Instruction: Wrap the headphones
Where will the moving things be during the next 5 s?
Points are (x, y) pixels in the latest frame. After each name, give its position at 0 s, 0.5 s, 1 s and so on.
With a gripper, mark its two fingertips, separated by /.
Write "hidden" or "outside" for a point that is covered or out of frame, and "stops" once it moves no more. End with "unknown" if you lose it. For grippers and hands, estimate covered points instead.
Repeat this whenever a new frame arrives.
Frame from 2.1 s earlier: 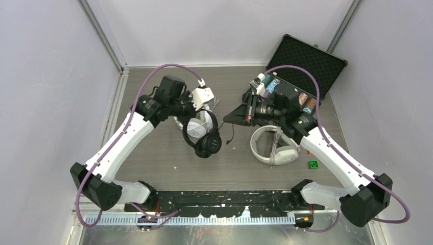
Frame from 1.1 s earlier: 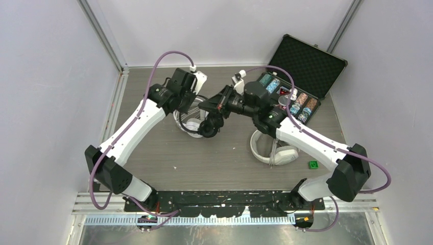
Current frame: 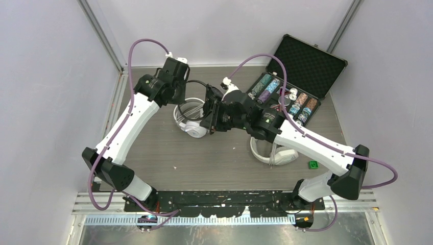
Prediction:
black wired headphones: (202, 101) (205, 94) (206, 84) (205, 82) (204, 81) (204, 81) (204, 81) (206, 80) (207, 80) (203, 89) (209, 97)
robot's left gripper: (179, 99)/(179, 99) (180, 95)/(181, 95) (183, 89)/(184, 89) (179, 87)/(179, 87) (178, 86)/(179, 86) (180, 86)/(181, 86) (179, 85)/(180, 85) (181, 85)/(182, 85) (183, 85)/(183, 85) (182, 92)/(183, 92) (191, 97)/(191, 97)
robot's right gripper: (201, 124)/(206, 124) (214, 118)/(221, 118) (215, 119)/(216, 119) (221, 103)/(227, 102) (216, 92)/(223, 91) (218, 88)/(224, 89) (219, 92)/(219, 92) (212, 104)/(212, 104) (220, 109)/(220, 109) (258, 101)/(258, 101) (265, 96)/(265, 96)

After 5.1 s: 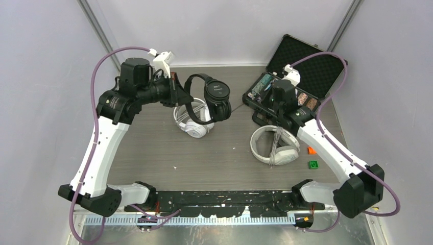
black wired headphones: (210, 99) (214, 124) (214, 134) (216, 135) (220, 129) (213, 118) (209, 106) (208, 98) (208, 94) (209, 91) (211, 95)
robot's left gripper: (193, 99)/(193, 99) (198, 116)/(198, 116) (197, 124)/(198, 125) (199, 126)/(199, 126) (200, 122)/(200, 122) (197, 116)/(197, 116) (188, 111)/(189, 111) (191, 106)/(191, 105) (194, 103)/(194, 103) (192, 102)/(192, 102) (195, 104)/(196, 104)
robot's right gripper: (264, 94)/(264, 95) (254, 80)/(254, 80) (245, 76)/(245, 76) (234, 77)/(234, 77) (219, 97)/(219, 97) (208, 127)/(208, 127) (219, 131)/(219, 131) (224, 122)/(224, 122) (225, 112)/(225, 112) (225, 111)/(226, 111) (228, 109)/(228, 109)

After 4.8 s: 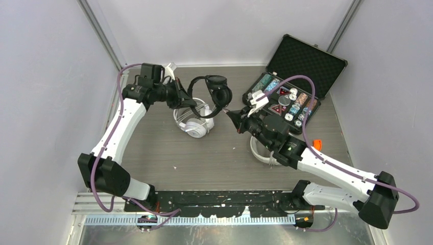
black wired headphones: (212, 95) (210, 95) (209, 97) (196, 92) (182, 87) (158, 98) (150, 119) (150, 124) stops
robot's left gripper: (195, 104)/(195, 104) (196, 107)/(197, 107) (196, 109)/(197, 108) (195, 110)/(195, 110) (181, 105)/(181, 105) (140, 109)/(140, 109) (135, 136)/(136, 135) (139, 142)/(143, 138) (131, 136)/(141, 125) (150, 123)/(165, 111) (164, 117)/(179, 113)
robot's right gripper: (230, 111)/(230, 111) (223, 106)/(224, 105) (219, 107)/(221, 105) (226, 120)/(228, 119) (239, 126)/(241, 124) (245, 128)/(247, 127) (252, 128)/(254, 127) (251, 128)/(253, 128) (243, 130)/(246, 129) (224, 127)/(239, 123) (239, 106)/(259, 108)

